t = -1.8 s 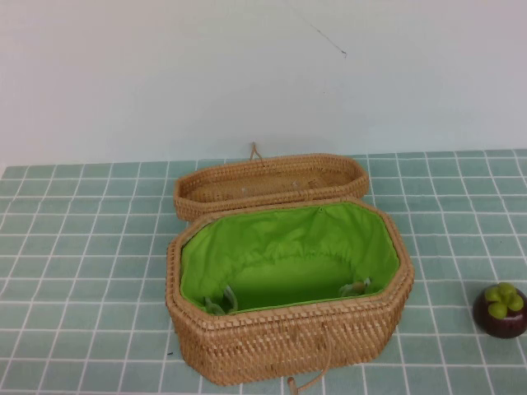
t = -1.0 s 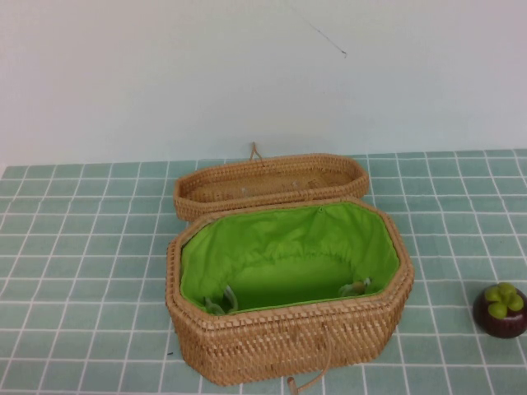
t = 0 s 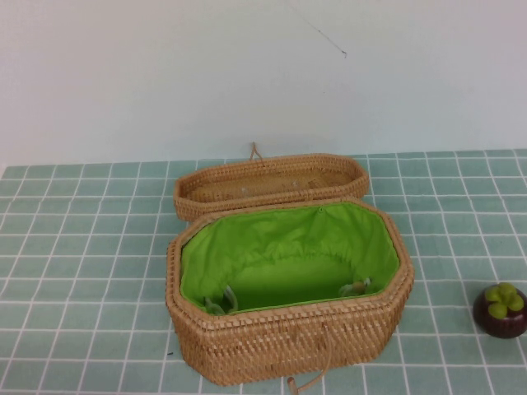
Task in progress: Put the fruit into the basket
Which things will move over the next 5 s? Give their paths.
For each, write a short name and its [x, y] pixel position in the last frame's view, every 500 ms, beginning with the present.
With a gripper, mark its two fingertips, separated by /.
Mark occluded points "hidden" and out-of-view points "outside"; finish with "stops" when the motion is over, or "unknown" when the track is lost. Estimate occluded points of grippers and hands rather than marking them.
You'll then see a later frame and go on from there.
robot's right gripper: outside outside outside outside outside outside outside [502, 270]/outside [496, 282]/outside [479, 303]/outside [483, 305]/outside

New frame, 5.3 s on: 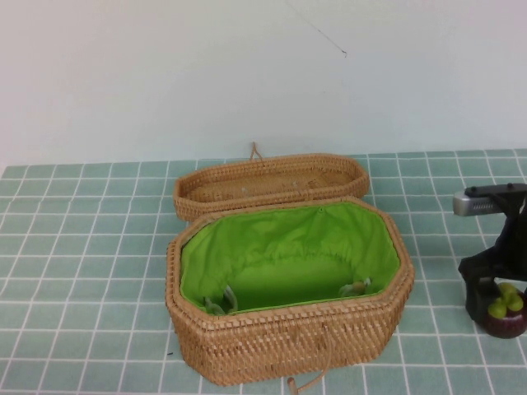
dark purple mangosteen: [501, 310] [505, 310] [506, 279] [453, 229] [327, 216] [301, 249] [302, 267] [303, 283] stops
robot's right gripper: [477, 319]/outside [479, 328]/[525, 323] [489, 301]/outside [434, 203]/[477, 205] [284, 207]/[323, 200] [276, 263]/[311, 253] [275, 278]/[317, 265] [279, 282]/[322, 268] [353, 140]/[353, 140] outside outside

